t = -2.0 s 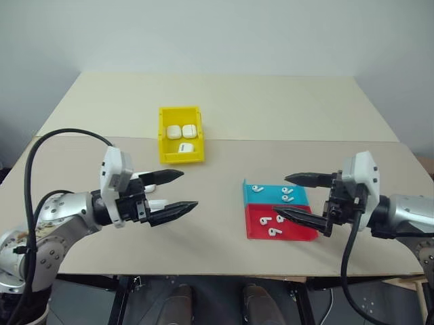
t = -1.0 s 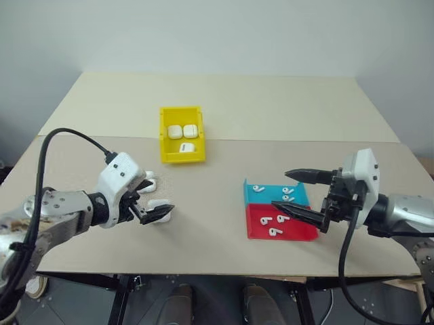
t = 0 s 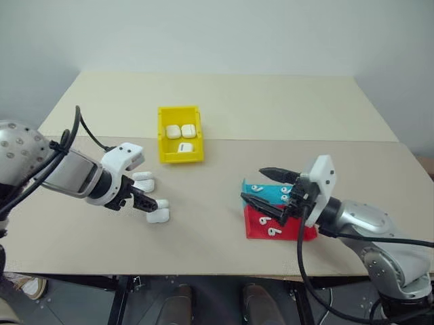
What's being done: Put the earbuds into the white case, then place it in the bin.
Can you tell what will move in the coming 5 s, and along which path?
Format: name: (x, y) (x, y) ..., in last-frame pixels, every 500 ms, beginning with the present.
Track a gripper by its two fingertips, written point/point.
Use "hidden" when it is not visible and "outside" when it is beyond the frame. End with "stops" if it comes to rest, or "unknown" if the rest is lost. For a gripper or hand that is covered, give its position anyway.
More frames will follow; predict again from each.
left gripper: (157, 207)/(138, 185) (165, 219)/(149, 194) (140, 223)/(128, 202) (151, 228)/(144, 205) (155, 224)/(152, 208) (154, 213)/(150, 199) (153, 201)/(149, 191) (157, 209)/(140, 184) (167, 214)/(148, 186) (171, 220)/(155, 194) (170, 223)/(156, 199)
right gripper: (241, 194)/(259, 170) (235, 193)/(253, 169) (232, 194)/(251, 169) (232, 194)/(251, 169) (232, 194)/(251, 169) (230, 198)/(248, 172) (229, 201)/(246, 174) (229, 201)/(245, 174) (229, 202)/(246, 175) (231, 204)/(247, 176) (234, 224)/(245, 191)

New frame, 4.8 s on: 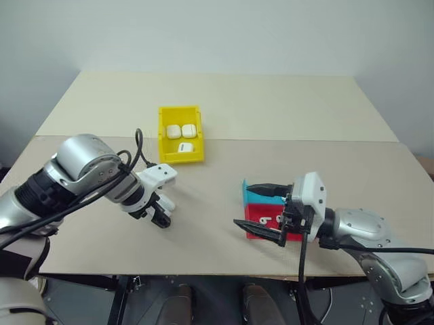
white earbud case: (162, 207) (162, 207) (166, 188) (169, 170) (198, 157) (227, 162) (242, 177) stops
left gripper: (169, 224)/(155, 198) (172, 221)/(158, 200) (177, 201)/(161, 183) (183, 181)/(164, 167) (214, 172)/(194, 155) (242, 186)/(223, 156) (256, 202)/(239, 167) stops
right gripper: (233, 221)/(245, 188) (234, 228)/(244, 195) (237, 226)/(248, 193) (239, 224)/(251, 191) (260, 223)/(269, 193) (288, 226)/(292, 200) (277, 234)/(283, 209) (274, 240)/(280, 215) (272, 243)/(278, 219) (271, 243)/(277, 222) (272, 237)/(276, 225)

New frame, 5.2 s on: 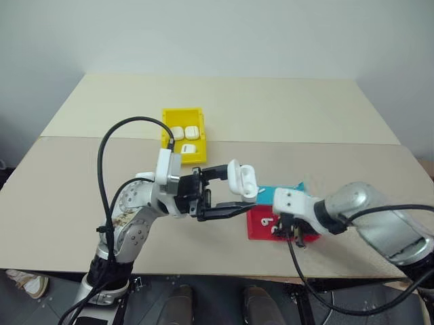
white earbud case: (242, 180) (247, 175) (252, 177) (252, 178) (253, 178) (251, 176) (248, 175) (242, 175) stops
white earbud: (276, 230) (289, 166) (273, 148) (261, 157) (257, 162) (256, 165) (253, 166) (246, 166) (243, 166) stops
left gripper: (257, 204)/(239, 171) (258, 200)/(244, 165) (261, 202)/(249, 168) (262, 202)/(250, 168) (262, 202)/(250, 168) (261, 200)/(248, 166) (259, 199)/(245, 165) (255, 198)/(239, 165) stops
right gripper: (273, 234)/(275, 226) (282, 169)/(288, 162) (265, 152)/(271, 143) (253, 160)/(259, 151) (253, 165)/(260, 152) (270, 164)/(283, 139) (281, 177)/(285, 152) (284, 188)/(277, 171) (286, 196)/(277, 181) (286, 199)/(278, 186) (287, 202)/(279, 190)

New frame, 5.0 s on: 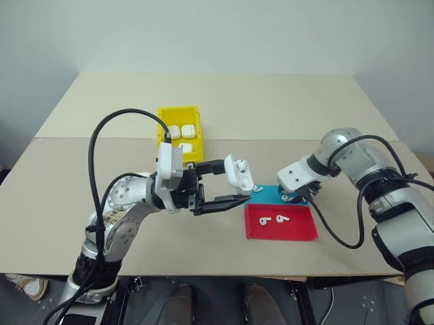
white earbud case: (239, 174) (239, 174) (239, 174) (240, 171) (242, 166) (245, 164) (245, 163) (244, 163) (247, 167) (251, 175) (233, 163)
white earbud: (242, 165) (242, 165) (242, 165) (243, 163) (247, 158) (248, 156) (249, 155) (248, 155) (251, 160) (255, 170) hidden
white earbud: (288, 199) (286, 199) (284, 198) (281, 177) (282, 132) (264, 146) (254, 162) (250, 169) (253, 174) (258, 181) hidden
left gripper: (252, 196)/(235, 165) (252, 196)/(235, 165) (252, 196)/(235, 165) (252, 194)/(236, 162) (255, 189)/(239, 158) (256, 187)/(242, 156) (257, 186)/(242, 156) (256, 186)/(241, 156) (258, 188)/(244, 159) (259, 192)/(247, 165) (240, 178)/(227, 155)
right gripper: (287, 202)/(279, 190) (285, 202)/(279, 192) (283, 202)/(279, 194) (279, 181)/(278, 172) (277, 135)/(282, 125) (258, 149)/(266, 138) (247, 169)/(254, 154) (243, 187)/(247, 158) (251, 178)/(254, 164) (240, 161)/(244, 156) (245, 167)/(249, 163)

